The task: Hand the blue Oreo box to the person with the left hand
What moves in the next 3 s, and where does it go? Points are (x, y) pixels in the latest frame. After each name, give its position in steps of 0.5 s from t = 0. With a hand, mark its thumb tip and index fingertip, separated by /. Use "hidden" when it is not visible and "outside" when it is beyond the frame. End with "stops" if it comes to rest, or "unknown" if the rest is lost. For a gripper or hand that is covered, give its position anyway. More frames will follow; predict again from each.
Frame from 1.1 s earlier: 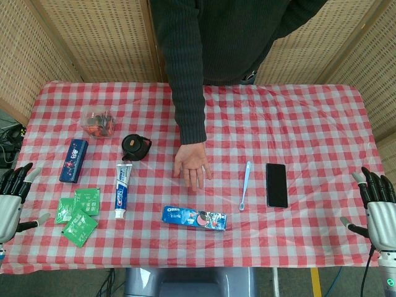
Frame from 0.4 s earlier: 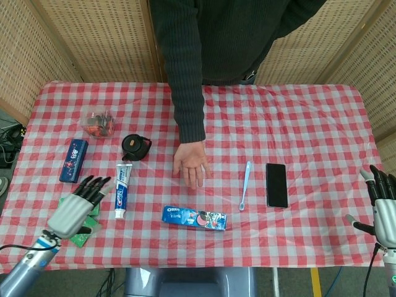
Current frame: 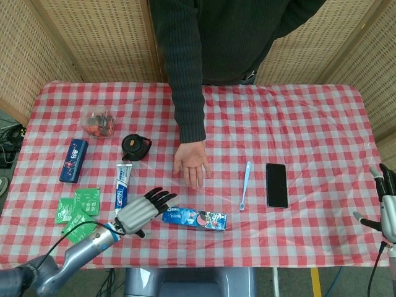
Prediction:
blue Oreo box: (194, 218) (195, 219) (196, 219) (193, 211) (184, 173) (186, 168) (186, 168)
left robot hand: (149, 235)/(178, 200) (177, 231)/(200, 204) (187, 226)/(201, 208) (183, 220)/(197, 200) (174, 185)/(185, 161) (178, 179)/(190, 143) (137, 170)/(144, 121)
human hand: (175, 174)/(187, 186) (175, 174)/(188, 186) (175, 174)/(187, 186) (174, 174)/(186, 186) (172, 172)/(185, 185) (170, 170)/(182, 183) (168, 169)/(182, 182)

